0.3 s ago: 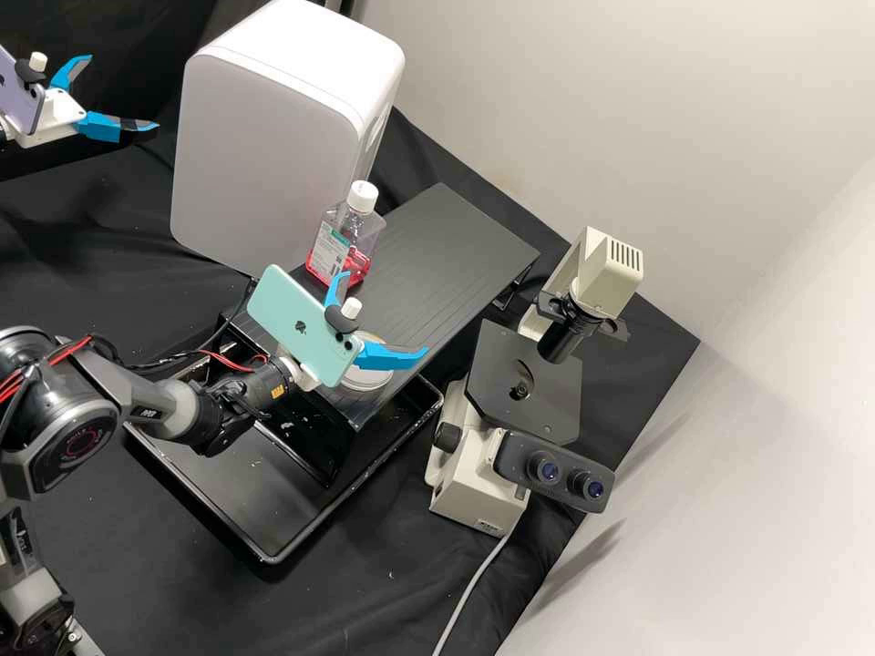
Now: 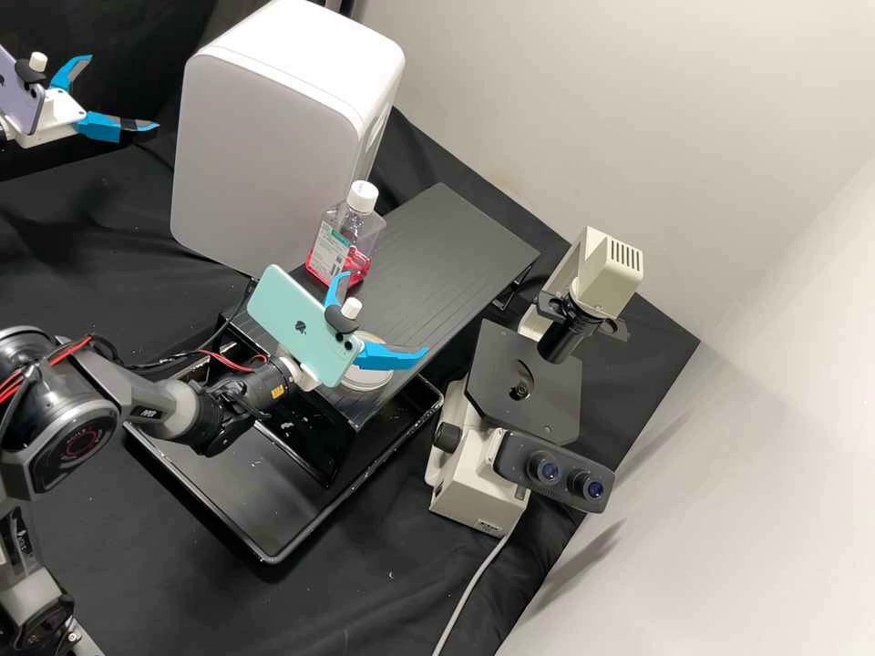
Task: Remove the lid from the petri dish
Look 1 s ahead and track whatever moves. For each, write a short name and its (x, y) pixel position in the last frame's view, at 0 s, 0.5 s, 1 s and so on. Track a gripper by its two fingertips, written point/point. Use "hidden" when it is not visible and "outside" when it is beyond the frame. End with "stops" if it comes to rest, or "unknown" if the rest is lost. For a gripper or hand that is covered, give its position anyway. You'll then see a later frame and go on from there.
robot's left gripper: (148, 128)/(83, 65) (160, 139)/(101, 81) (176, 226)/(157, 153)

